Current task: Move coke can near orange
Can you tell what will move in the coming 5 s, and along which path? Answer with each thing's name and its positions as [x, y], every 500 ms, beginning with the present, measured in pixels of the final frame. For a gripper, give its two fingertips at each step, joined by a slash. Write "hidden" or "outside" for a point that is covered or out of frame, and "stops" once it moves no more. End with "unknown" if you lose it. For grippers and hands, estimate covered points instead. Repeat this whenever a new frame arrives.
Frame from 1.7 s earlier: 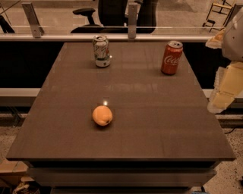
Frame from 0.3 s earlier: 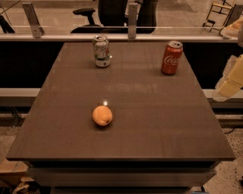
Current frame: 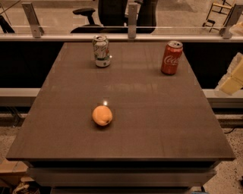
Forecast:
robot gripper: [218, 93]/[231, 30] [215, 89]/[236, 30] [207, 84]/[232, 30] [197, 80]/[223, 33] [190, 79]/[215, 38] [189, 77]/[214, 41] [188, 74]/[212, 43] [185, 73]/[208, 43] [178, 72]/[200, 44] [171, 72]/[191, 45] [167, 71]/[187, 44]

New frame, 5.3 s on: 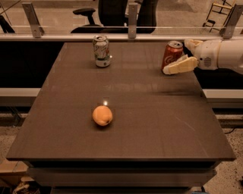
red Coca-Cola can: [172, 58] [172, 58] [170, 57] [168, 56] [170, 52] [176, 45] [177, 38] [170, 37] [161, 37] [153, 39] [144, 43]
robot gripper: [166, 70]/[186, 42] [162, 66]/[180, 41] [161, 61]/[175, 41] [162, 55]/[171, 41] [165, 49]/[173, 36] [170, 43]/[177, 28] [172, 37]/[178, 20] [165, 35]/[171, 17] [158, 34]/[161, 16] [149, 37]/[152, 18] [139, 41]/[142, 21]

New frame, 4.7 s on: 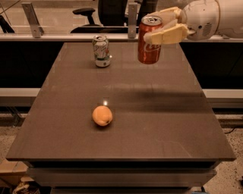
red Coca-Cola can: [150, 40] [141, 45] [132, 49] [126, 56] [120, 63] [117, 66] [115, 69] [114, 72] [110, 75] [109, 79] [106, 84]
robot gripper: [146, 38]/[149, 18] [135, 43]/[139, 23] [125, 48]/[129, 28] [119, 55]/[124, 35] [114, 60]/[118, 42] [110, 64]/[115, 46] [109, 68]/[114, 50] [107, 71]/[113, 53] [103, 75]/[108, 56] [101, 79]/[107, 60] [99, 83]/[105, 64]

